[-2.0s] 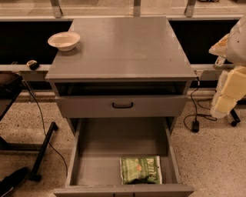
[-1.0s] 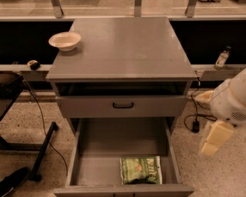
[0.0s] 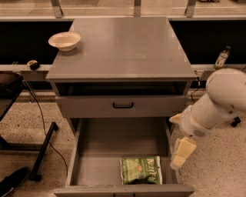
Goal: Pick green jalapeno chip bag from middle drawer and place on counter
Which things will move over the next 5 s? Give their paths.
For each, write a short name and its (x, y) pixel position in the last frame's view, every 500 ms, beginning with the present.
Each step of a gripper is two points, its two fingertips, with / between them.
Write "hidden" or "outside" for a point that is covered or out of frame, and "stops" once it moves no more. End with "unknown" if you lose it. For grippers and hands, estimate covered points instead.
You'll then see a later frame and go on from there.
robot gripper: (170, 120)/(174, 167) (165, 125)/(166, 170) (160, 131)/(158, 173) (157, 135)/(153, 175) (158, 136)/(151, 176) (153, 140)/(147, 179) (148, 142)/(144, 182) (143, 147)/(140, 180) (140, 154)/(139, 177) (140, 156)/(139, 176) (140, 159)/(138, 174)

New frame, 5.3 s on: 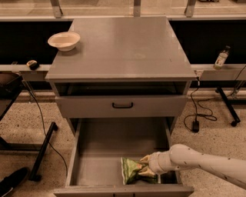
green jalapeno chip bag: (140, 171) (145, 162) (151, 153) (158, 142) (165, 131) (172, 119) (178, 103) (175, 79) (170, 60) (157, 50) (151, 47)
robot gripper: (140, 161)/(138, 173) (145, 154)/(145, 163) (151, 148)/(151, 153) (158, 136)/(158, 141) (166, 124)/(165, 130) (173, 112)/(172, 118) (183, 95)/(181, 104) (180, 70)/(177, 78) (172, 49)/(171, 57) (160, 40)/(158, 48) (154, 37)/(151, 46)

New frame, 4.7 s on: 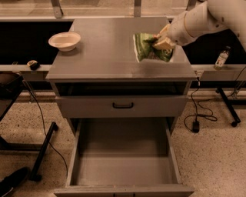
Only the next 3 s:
green jalapeno chip bag: (153, 47) (151, 47) (148, 47) (148, 49) (148, 54) stops
robot gripper: (156, 37)/(153, 45) (153, 37)/(150, 46) (151, 37)/(147, 46) (152, 35)/(146, 50) (156, 27)/(145, 62) (165, 23)/(156, 65) (168, 21)/(160, 65)

